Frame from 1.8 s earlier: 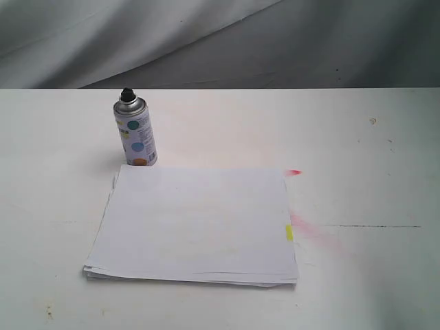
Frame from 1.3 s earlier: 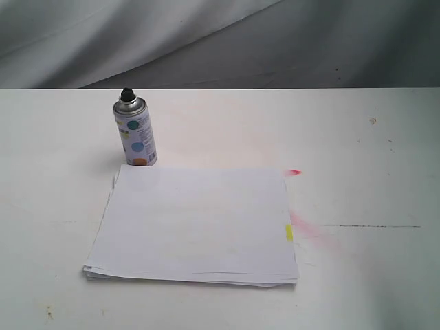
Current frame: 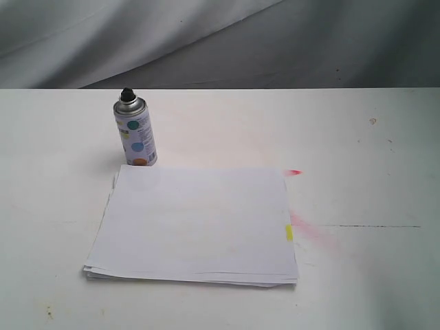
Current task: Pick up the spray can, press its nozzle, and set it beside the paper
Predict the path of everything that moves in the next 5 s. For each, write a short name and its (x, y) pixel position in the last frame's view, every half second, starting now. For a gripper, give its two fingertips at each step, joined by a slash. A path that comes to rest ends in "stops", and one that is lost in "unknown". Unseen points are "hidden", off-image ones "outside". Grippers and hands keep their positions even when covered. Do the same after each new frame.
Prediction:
robot's left gripper: outside (16, 117)/(16, 117) (87, 135)/(87, 135) (107, 150)/(107, 150) (112, 160)/(113, 160) (91, 157)/(142, 163) (89, 151)/(141, 157) (96, 157)/(146, 159) (113, 139)/(161, 142) (119, 125)/(163, 129) (126, 125)/(157, 129)

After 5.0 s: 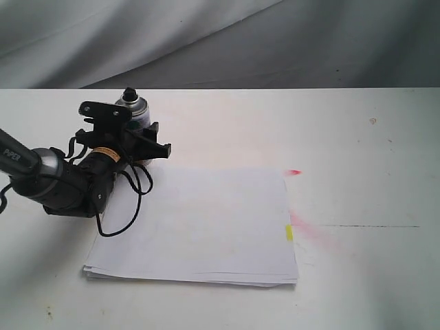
spray can with coloured dots: (137, 129) (128, 93) (105, 108) (118, 133) (131, 159) (134, 165) (135, 164) (135, 155) (135, 146) stops
robot's left gripper: (126, 125)/(157, 129) (119, 90)/(153, 99) (103, 102)/(138, 118) (117, 131)/(150, 154) (129, 142)/(155, 173) (136, 143)/(159, 176) (142, 146)/(162, 182) (124, 135)/(138, 173) (131, 130)/(142, 168) (139, 132)/(149, 169) (141, 134)/(152, 171)

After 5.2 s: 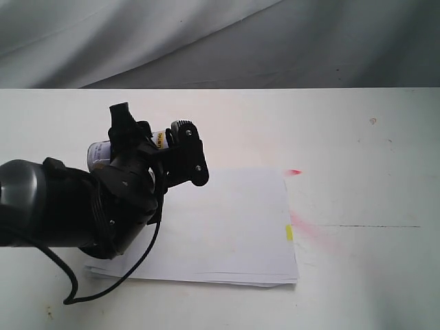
robot's left gripper: (140, 134)/(152, 171) (140, 134)/(152, 171) (140, 134)/(152, 171) (145, 138)/(157, 175) (145, 138)/(157, 175) (143, 140)/(156, 177) (143, 140)/(156, 177) (143, 140)/(156, 177) (143, 140)/(156, 177) (143, 140)/(156, 177) (135, 144)/(149, 180)
robot's right gripper: outside outside outside outside outside (309, 42)/(309, 42) (250, 129)/(250, 129) (222, 137)/(222, 137) (213, 145)/(213, 145) (210, 142)/(210, 142) (193, 153)/(193, 153)

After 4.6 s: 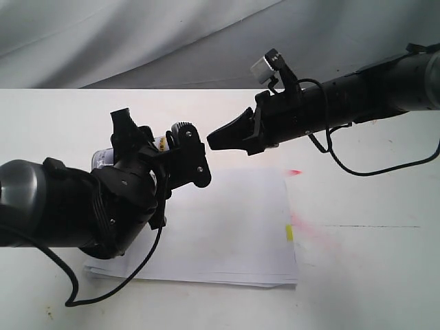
spray can with coloured dots: (140, 153) (134, 155) (130, 157) (131, 156) (133, 156) (134, 155) (133, 154) (111, 136) (30, 70) (25, 22) (27, 25)
robot's left gripper: (143, 140)/(156, 177) (133, 144)/(147, 180) (131, 145)/(145, 181) (130, 146)/(145, 182) (130, 146)/(145, 182) (140, 143)/(153, 180) (140, 144)/(154, 180) (116, 123)/(149, 149) (11, 75)/(55, 70) (0, 13)/(46, 9) (8, 13)/(54, 13)
robot's right gripper: (210, 142)/(210, 142) (191, 152)/(191, 152) (187, 153)/(187, 153) (183, 154)/(183, 154) (183, 154)/(183, 154) (221, 138)/(221, 138) (225, 134)/(225, 134) (227, 139)/(227, 139) (227, 140)/(227, 140) (225, 142)/(225, 142) (256, 128)/(256, 128)

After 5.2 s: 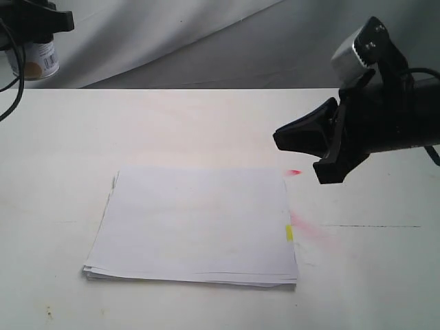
spray can with coloured dots: (27, 26) (24, 15) (32, 33) (48, 70) (64, 107) (74, 128) (80, 139) stops
robot's left gripper: (8, 13)/(54, 13) (6, 10)/(53, 10) outside (25, 52)/(63, 54) (60, 105)/(92, 108) (72, 127)/(102, 130) (74, 131)/(104, 134) (74, 130)/(105, 133) (66, 112)/(103, 114) outside/(40, 16) outside
robot's right gripper: (277, 140)/(277, 140) (280, 144)/(280, 144) (280, 144)/(280, 144) (280, 144)/(280, 144) (280, 144)/(280, 144) (280, 144)/(280, 144) (280, 144)/(280, 144) (280, 144)/(280, 144) (280, 144)/(280, 144) (280, 144)/(280, 144) (284, 148)/(284, 148)

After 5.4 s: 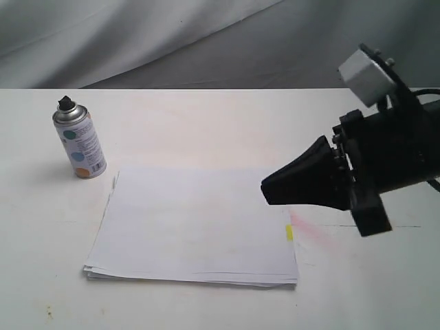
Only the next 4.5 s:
robot's right gripper: (265, 188)/(265, 188) (341, 136)/(341, 136) outside outside outside outside outside outside outside outside

